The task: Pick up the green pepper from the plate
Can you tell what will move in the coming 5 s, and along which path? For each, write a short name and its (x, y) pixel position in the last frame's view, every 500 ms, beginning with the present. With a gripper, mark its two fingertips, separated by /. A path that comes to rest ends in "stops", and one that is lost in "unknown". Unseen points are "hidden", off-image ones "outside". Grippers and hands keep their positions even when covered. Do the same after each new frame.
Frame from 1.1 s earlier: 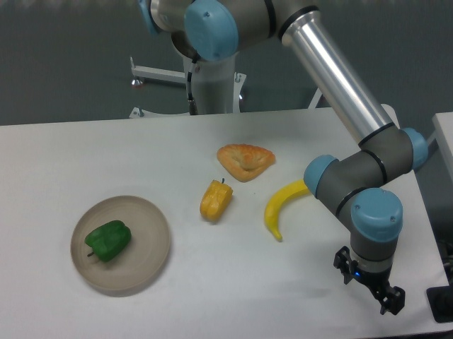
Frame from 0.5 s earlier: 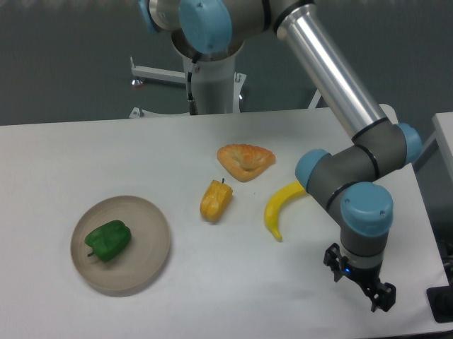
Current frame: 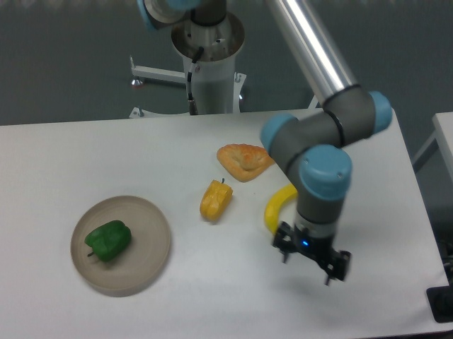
green pepper: (108, 240) (108, 240) (108, 240) (108, 240) (108, 240) (108, 240) (108, 240) (108, 240) (109, 240) (138, 240) (219, 233)
gripper: (330, 278)/(290, 259) (241, 239)/(203, 223) (175, 231)/(140, 213) (149, 229)/(117, 209) (140, 237)/(109, 216) (135, 239)/(105, 218) (130, 239)/(101, 217) (128, 243)/(99, 220) (117, 238)/(107, 230) (143, 239)/(132, 230) (235, 227)/(222, 218)

